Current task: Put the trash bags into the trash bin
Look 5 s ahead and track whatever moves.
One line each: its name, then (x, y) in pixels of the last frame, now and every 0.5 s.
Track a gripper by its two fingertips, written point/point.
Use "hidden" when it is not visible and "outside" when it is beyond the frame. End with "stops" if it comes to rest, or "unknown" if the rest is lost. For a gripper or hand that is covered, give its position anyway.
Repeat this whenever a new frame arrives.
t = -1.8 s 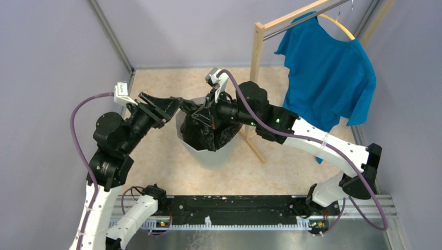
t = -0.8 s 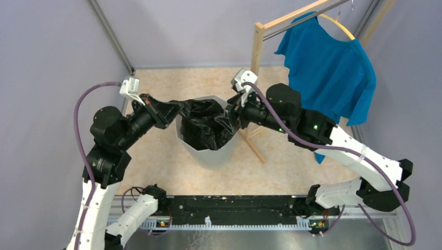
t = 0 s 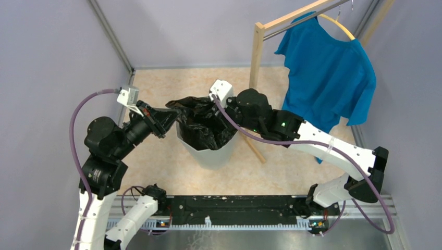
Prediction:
black trash bag: (204, 122) (207, 124) (204, 130) (204, 132) (204, 131) (204, 133) (205, 133) (208, 131) stops
robot's left gripper: (180, 110)/(180, 110) (164, 123)/(164, 123) (159, 141)/(159, 141) (162, 151)/(162, 151) (162, 150)/(162, 150) (163, 149)/(163, 149) (164, 149)/(164, 149) (168, 141)/(170, 140) (144, 140)/(164, 138) (192, 110)/(203, 127) (207, 107)/(213, 118)
robot's right gripper: (214, 113)/(216, 111) (234, 105)/(235, 105) (239, 110)/(239, 110) (234, 124)/(249, 116) (235, 145)/(246, 141) (237, 139)/(238, 139) (246, 151)/(246, 151) (241, 143)/(244, 141) (253, 143)/(268, 132) (241, 126)/(255, 114) (239, 123)/(246, 115)

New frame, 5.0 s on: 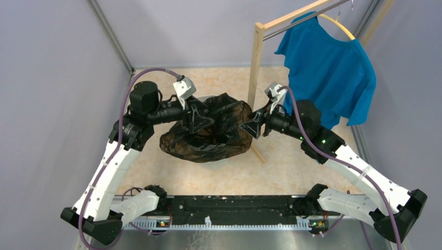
robot's left gripper: (207, 107)/(214, 120) (203, 96)/(203, 96) (198, 87)/(198, 87) (192, 86)/(192, 86) (194, 104)/(194, 104) (173, 110)/(185, 108) (136, 132)/(154, 122) (154, 142)/(161, 137) (152, 143)/(162, 137) (158, 142)/(163, 139) (174, 143)/(174, 143)
robot's right gripper: (239, 123)/(247, 115) (239, 120)/(241, 118) (241, 127)/(243, 126) (240, 126)/(240, 126) (238, 129)/(238, 129) stops

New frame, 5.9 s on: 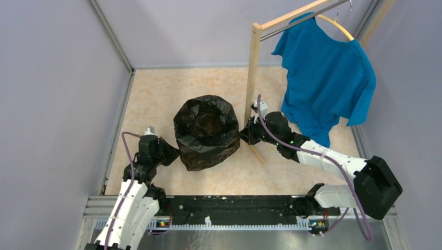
robot's left gripper: (181, 151)/(181, 151) (166, 151)/(175, 141) (154, 105)/(170, 101) (215, 120)/(229, 126) (204, 124)/(224, 130) (206, 133)/(224, 138) (205, 136)/(224, 140) (201, 127)/(220, 132) (192, 116)/(212, 120) (173, 112)/(193, 118) (165, 118)/(184, 125)
robot's right gripper: (237, 135)/(238, 135) (237, 137)/(240, 135) (239, 137)/(245, 133) (240, 138)/(247, 134) (242, 139)/(248, 135) (240, 140)/(246, 136) (240, 140)/(246, 137) (239, 141)/(246, 138) (245, 145)/(257, 138) (228, 168)/(245, 157) (204, 167)/(224, 159)

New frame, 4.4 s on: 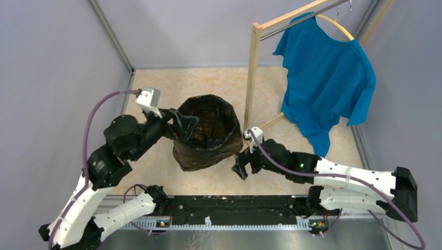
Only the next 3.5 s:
black trash bag: (207, 133) (203, 129) (201, 116) (202, 88) (202, 67) (203, 60) stops
white trash bin: hidden hidden hidden (203, 92) (203, 72) (204, 65) stops
robot's left gripper: (177, 111)/(197, 117) (167, 116)/(186, 124) (164, 121)/(183, 128) (160, 123)/(179, 128) (162, 126)/(181, 130) (161, 127)/(180, 130) (162, 129)/(180, 132) (160, 123)/(178, 125)
robot's right gripper: (232, 167)/(247, 154) (207, 169)/(227, 161) (199, 151)/(219, 147) (205, 122)/(224, 121) (205, 100)/(224, 101) (204, 94)/(222, 94) (190, 140)/(208, 131) (258, 115)/(278, 101)

